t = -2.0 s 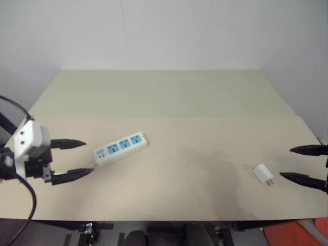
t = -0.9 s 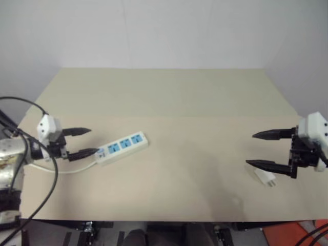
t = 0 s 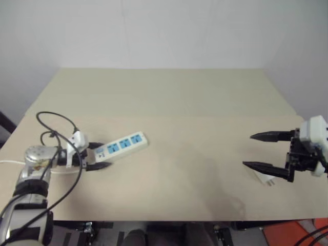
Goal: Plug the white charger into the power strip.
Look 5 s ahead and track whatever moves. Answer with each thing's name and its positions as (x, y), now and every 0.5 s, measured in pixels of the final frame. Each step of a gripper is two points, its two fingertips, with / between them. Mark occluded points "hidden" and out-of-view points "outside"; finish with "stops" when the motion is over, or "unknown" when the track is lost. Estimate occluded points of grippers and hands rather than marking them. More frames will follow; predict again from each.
white power strip with blue sockets: (121, 149) (137, 149) (157, 149) (161, 149) (160, 150) (161, 150) (163, 151) (168, 154) (173, 156) (178, 158) (180, 159)
left gripper: (105, 144)/(112, 163) (122, 144)/(128, 165) (144, 142)/(148, 165) (146, 142)/(149, 164) (140, 143)/(143, 164) (140, 144)/(144, 164) (144, 145)/(148, 162) (151, 146)/(153, 164) (155, 148)/(157, 165) (159, 149)/(161, 167) (162, 150)/(163, 168)
right gripper: (250, 137)/(242, 162) (247, 136)/(239, 161) (243, 135)/(235, 159) (242, 135)/(233, 160) (243, 137)/(233, 161) (244, 136)/(235, 161) (244, 134)/(234, 159) (245, 134)/(235, 157) (252, 143)/(245, 160) (259, 153)/(255, 162) (263, 161)/(260, 166)

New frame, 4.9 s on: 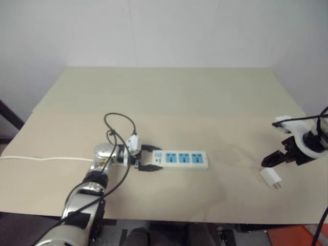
white power strip with blue sockets: (180, 159) (179, 159) (178, 159) (176, 159) (174, 159) (172, 159) (171, 163) (169, 164) stops
white charger: (271, 177) (270, 176) (265, 172) (249, 155) (200, 128) (167, 136) (158, 149) (158, 152) (164, 156) (162, 157) (161, 157)
left gripper: (162, 150)/(163, 168) (160, 150)/(162, 168) (159, 150)/(161, 168) (158, 150)/(160, 168) (156, 149)/(158, 167) (155, 150)/(157, 168) (152, 153)/(155, 171) (151, 154)/(153, 173) (154, 156)/(156, 175) stops
right gripper: (264, 160)/(261, 165) (258, 166)/(255, 171) (251, 166)/(248, 172) (240, 149)/(236, 154) (194, 122)/(190, 126) (162, 130)/(159, 138) (153, 143)/(150, 152) (154, 146)/(151, 155) (159, 150)/(157, 159) (159, 150)/(156, 160) (158, 151)/(155, 162)

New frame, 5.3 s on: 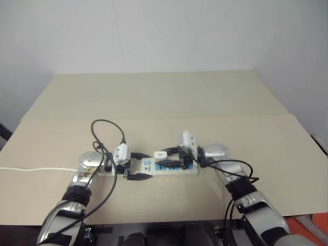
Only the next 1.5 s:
left gripper: (151, 157)/(153, 176) (149, 154)/(150, 175) (147, 151)/(146, 173) (137, 146)/(135, 170)
right gripper: (158, 151)/(155, 162) (172, 145)/(169, 160) (190, 138)/(187, 153) (210, 131)/(207, 146)

